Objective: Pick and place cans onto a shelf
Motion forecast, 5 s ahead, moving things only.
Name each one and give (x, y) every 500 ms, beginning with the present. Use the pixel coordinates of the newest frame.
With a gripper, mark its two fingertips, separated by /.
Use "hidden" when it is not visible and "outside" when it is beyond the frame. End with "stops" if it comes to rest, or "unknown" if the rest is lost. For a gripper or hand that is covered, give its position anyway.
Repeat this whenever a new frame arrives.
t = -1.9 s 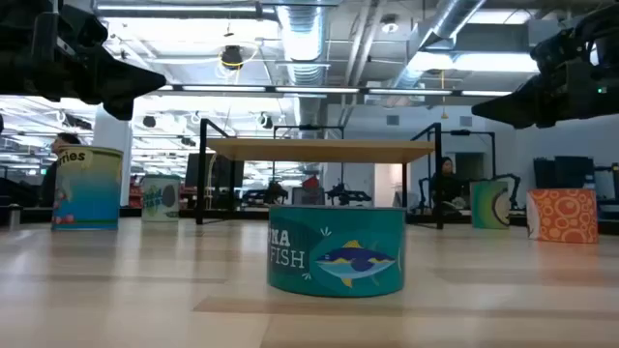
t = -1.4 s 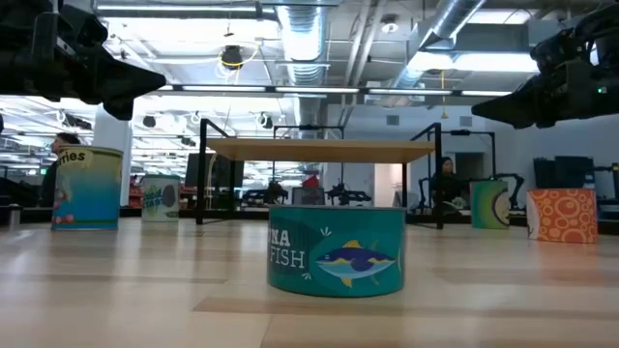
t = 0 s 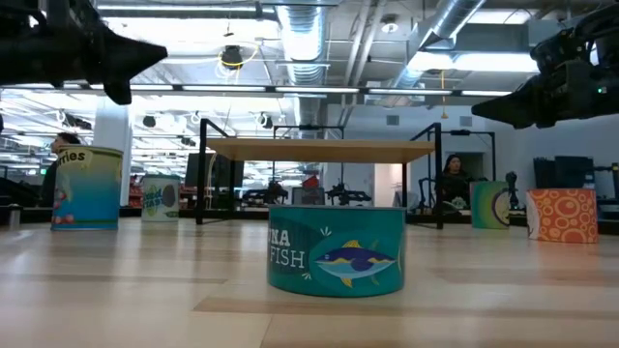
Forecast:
blue and yellow cherries can: (87, 188) (87, 188) (87, 188) (87, 188) (87, 188) (86, 188) (91, 189) (150, 187) (150, 187) (150, 187) (156, 187)
robot's left gripper: (167, 53)/(167, 53) (198, 51)/(198, 51) (160, 91)/(160, 91) (112, 140)/(112, 141) (108, 143)/(109, 145) (99, 152)/(100, 156) (105, 157)/(104, 158) (247, 44)/(247, 44) (194, 101)/(193, 98) (172, 144)/(169, 142) (175, 153)/(173, 153)

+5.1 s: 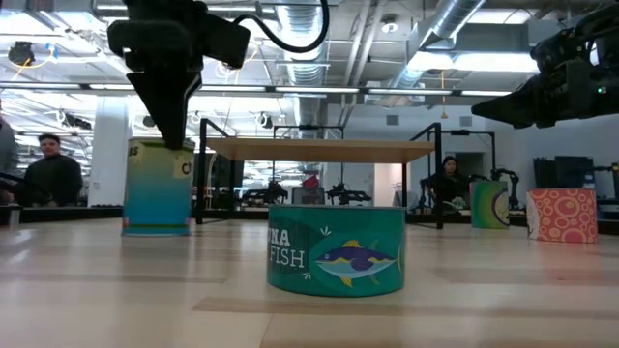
blue and yellow cherries can: (159, 187) (217, 161) (307, 61) (294, 88) (281, 114) (263, 128) (266, 123) (269, 121) stops
robot's left gripper: (176, 153)/(174, 154) (218, 112)/(218, 112) (296, 21)/(296, 21) (278, 69)/(278, 69) (283, 98)/(283, 98) (270, 112)/(270, 112) (270, 111)/(270, 111) (274, 101)/(274, 101) stops

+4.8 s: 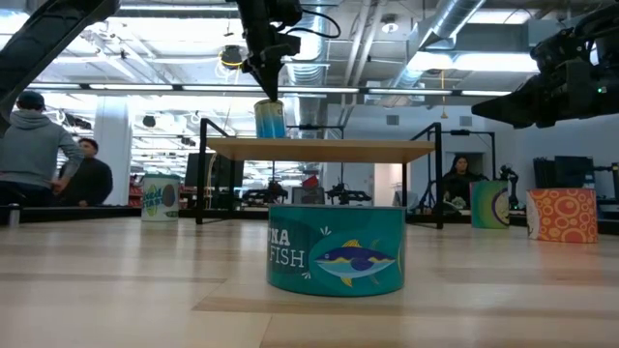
robot's left gripper: (274, 101)/(274, 101) (275, 103)/(275, 103) (278, 109)/(278, 109) (277, 105)/(277, 105) (279, 105)/(280, 105) (282, 75)/(283, 75) (293, 60)/(293, 60) (263, 27)/(263, 27) (242, 13)/(242, 12) (236, 16)/(236, 16) (236, 19)/(236, 19)
robot's right gripper: (473, 112)/(472, 113) (473, 112)/(472, 113) (473, 112)/(472, 113) (473, 112)/(472, 113) (473, 112)/(472, 113) (473, 112)/(472, 113) (473, 112)/(472, 113) (473, 112)/(472, 113) (473, 112)/(472, 113) (473, 81)/(471, 83) (483, 106)/(483, 106)

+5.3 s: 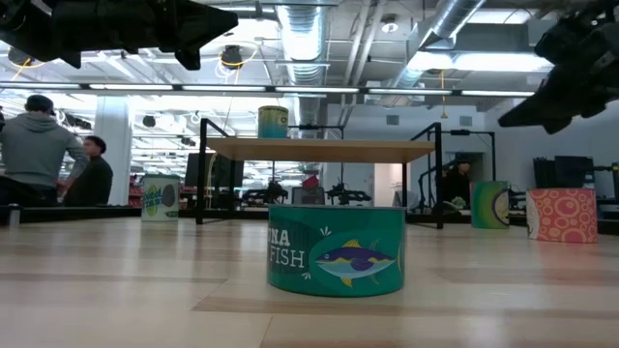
orange can with circle pattern: (562, 216) (562, 216) (560, 216) (551, 215) (542, 214) (509, 194) (417, 106) (329, 82) (317, 129) (317, 130) (315, 134)
robot's right gripper: (502, 124)/(502, 124) (531, 159)/(532, 160) (536, 199)/(542, 197) (525, 183)/(531, 183) (517, 191)/(523, 191) (502, 190)/(501, 189) (398, 49)/(397, 50) (323, 83)/(323, 83) (314, 118)/(314, 118) (312, 116)/(313, 116) (312, 124)/(312, 124)

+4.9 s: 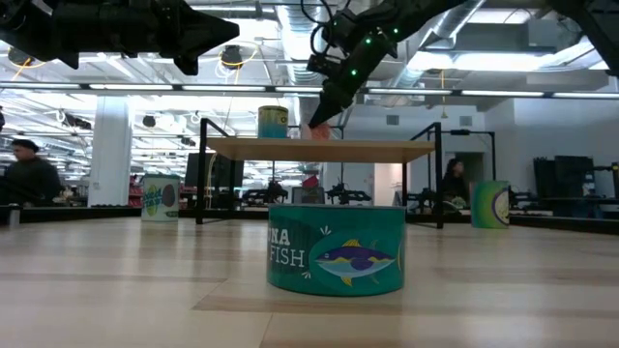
green can: (489, 205) (489, 205) (489, 205) (489, 205) (489, 205) (489, 205) (489, 205) (489, 205) (488, 182) (465, 138) (397, 113)
robot's right gripper: (312, 124)/(312, 124) (309, 122)/(310, 120) (313, 99)/(314, 97) (367, 54)/(367, 54) (458, 94)/(458, 94) (494, 150)/(494, 150) (480, 169)/(487, 172) (476, 186)/(481, 185) (484, 169)/(484, 169) (465, 94)/(466, 94) (393, 84)/(393, 84)

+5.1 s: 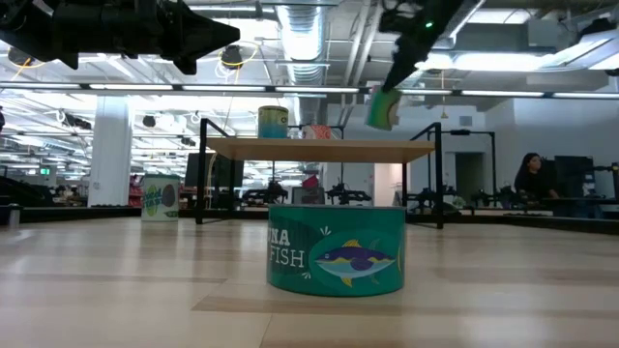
green can: (383, 108) (360, 120) (357, 127) (358, 128) (357, 129) (357, 130) (357, 130) (357, 130) (357, 130) hidden hidden
robot's right gripper: (384, 90)/(384, 90) (356, 101)/(356, 101) (359, 110)/(359, 110) (360, 111)/(360, 111) (357, 108)/(357, 108) (353, 60)/(353, 60) (375, 30)/(375, 31) (383, 55)/(383, 55) (348, 127)/(348, 127) (336, 200)/(335, 197) (324, 221)/(323, 215)

